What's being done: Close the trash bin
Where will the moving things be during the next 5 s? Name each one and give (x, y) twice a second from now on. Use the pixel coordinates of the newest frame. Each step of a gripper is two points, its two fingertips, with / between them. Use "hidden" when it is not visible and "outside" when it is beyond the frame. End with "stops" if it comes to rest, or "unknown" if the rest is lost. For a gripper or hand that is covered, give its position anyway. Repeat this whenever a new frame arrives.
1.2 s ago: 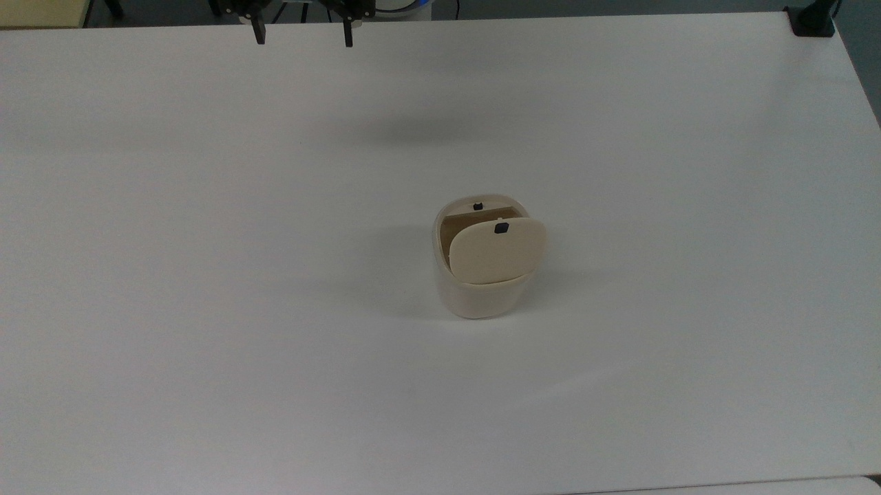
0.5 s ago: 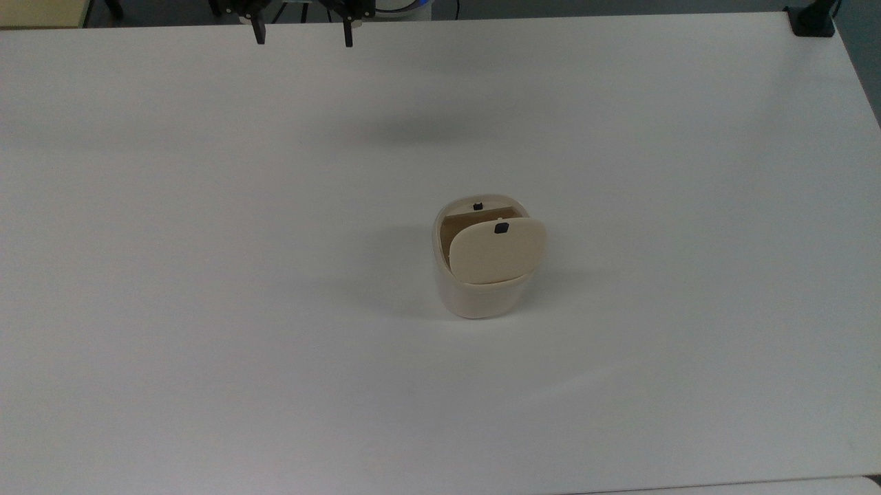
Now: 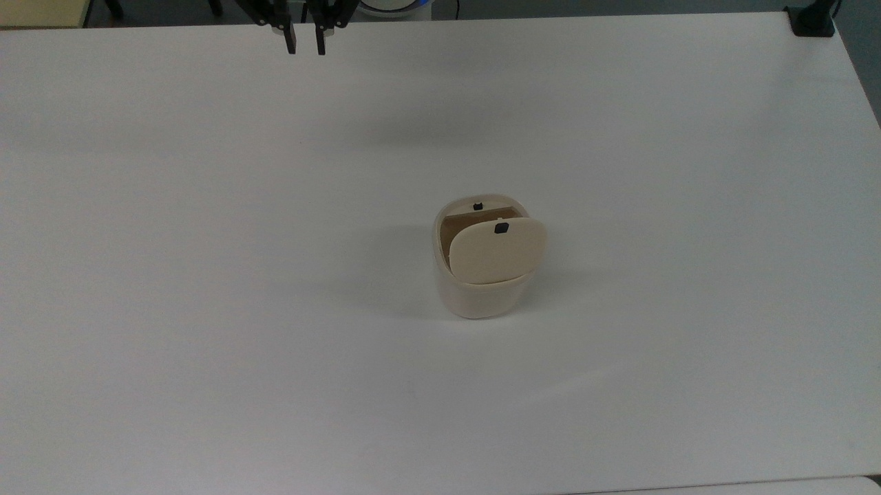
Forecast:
gripper: (294, 51)/(323, 52) (311, 55)/(311, 55) (346, 121)/(347, 121) (435, 185)/(435, 185) (485, 231)/(486, 231) (496, 238)/(496, 238) (466, 213)/(467, 213) (462, 219)/(462, 219) (461, 218)/(462, 218) (395, 132)/(395, 132) (318, 63)/(324, 63)

